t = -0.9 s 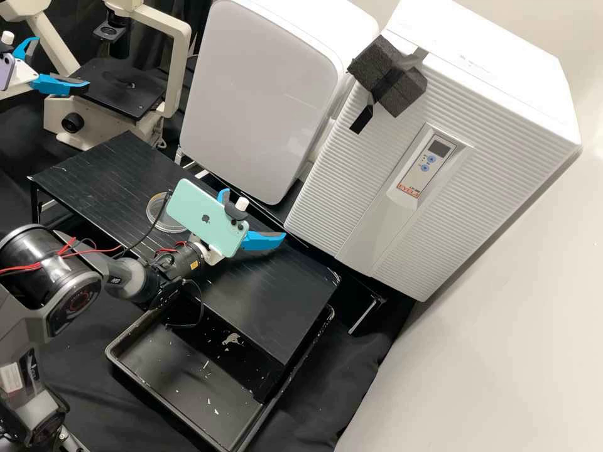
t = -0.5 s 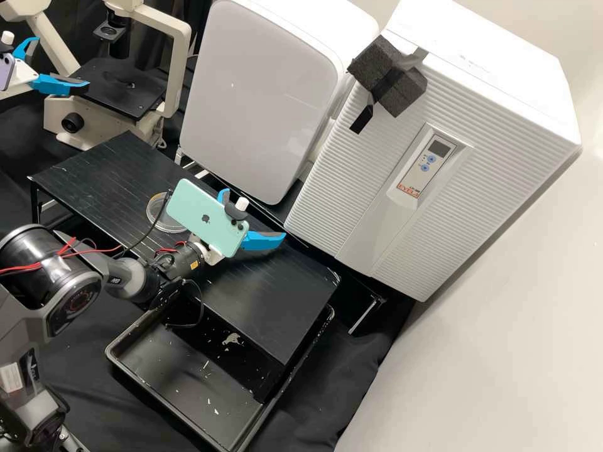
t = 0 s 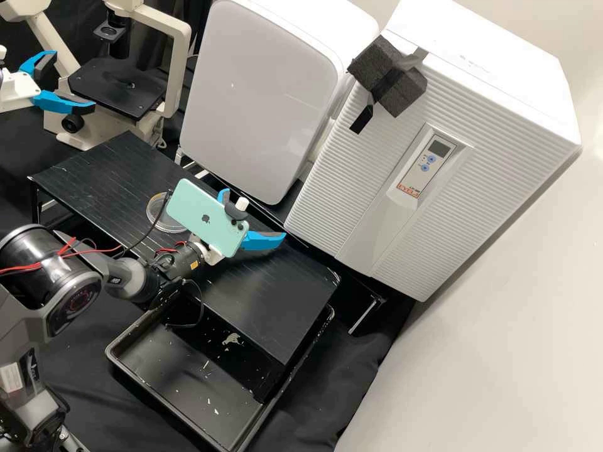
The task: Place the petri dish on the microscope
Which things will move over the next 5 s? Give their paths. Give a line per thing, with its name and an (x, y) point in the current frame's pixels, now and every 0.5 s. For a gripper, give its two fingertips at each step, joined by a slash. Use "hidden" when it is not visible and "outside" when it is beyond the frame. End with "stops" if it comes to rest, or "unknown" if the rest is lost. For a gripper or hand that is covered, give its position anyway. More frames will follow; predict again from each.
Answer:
left gripper: (56, 52)/(95, 104) (103, 101)/(111, 160) (143, 144)/(126, 207) (171, 175)/(144, 234) (179, 181)/(156, 235) (183, 182)/(163, 234) (184, 182)/(164, 234) (185, 183)/(165, 235) (185, 182)/(168, 234) (186, 182)/(171, 233) (186, 183)/(172, 232)

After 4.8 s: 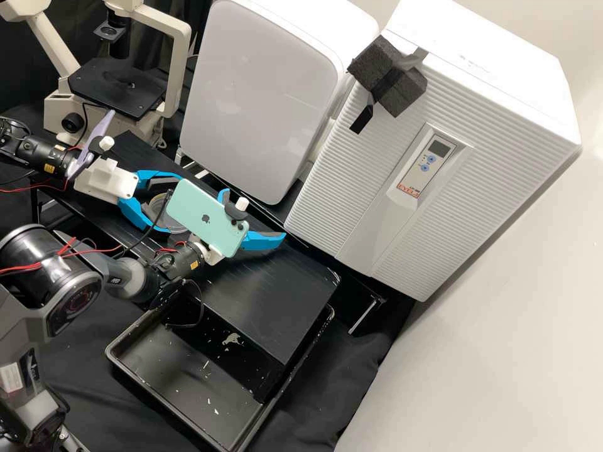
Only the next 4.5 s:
clear petri dish: (170, 212) (170, 213) (170, 213) (167, 203) (160, 176) (140, 139) (113, 95) (112, 83) (118, 80) (120, 79)
left gripper: (187, 182)/(172, 232) (185, 185)/(172, 232) (184, 188)/(172, 232) (179, 179)/(170, 220) (170, 153)/(163, 191) (144, 117)/(149, 152) (106, 73)/(130, 105) (103, 62)/(130, 93) (109, 59)/(137, 88) (109, 58)/(139, 88)

